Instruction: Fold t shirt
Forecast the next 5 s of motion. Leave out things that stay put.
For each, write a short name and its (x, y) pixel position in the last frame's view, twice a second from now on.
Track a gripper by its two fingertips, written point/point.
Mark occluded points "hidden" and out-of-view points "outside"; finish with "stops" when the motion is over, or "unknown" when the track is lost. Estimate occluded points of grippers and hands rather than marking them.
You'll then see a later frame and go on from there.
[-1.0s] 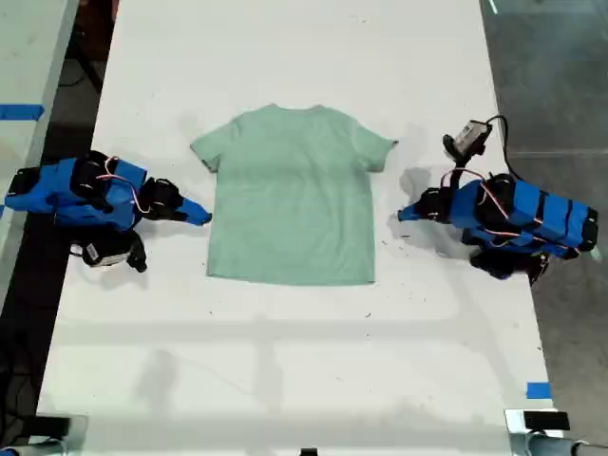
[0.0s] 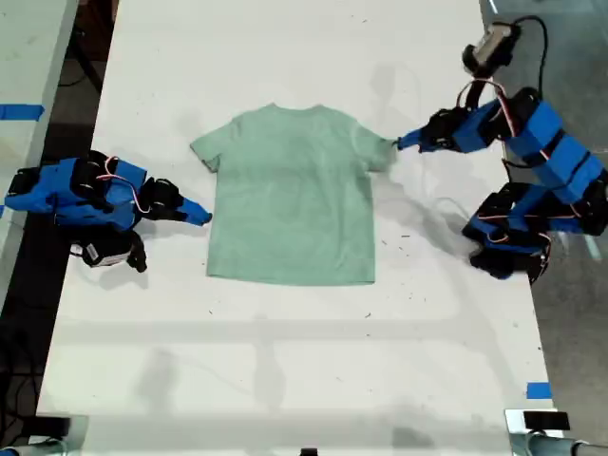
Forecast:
robot's right gripper: (413, 139)/(427, 144) (395, 132)/(411, 136) (394, 142)/(396, 143) (367, 112)/(369, 112) (326, 170)/(328, 170) (327, 170)/(348, 166) (386, 146)/(388, 146) (407, 216)/(408, 216) stops

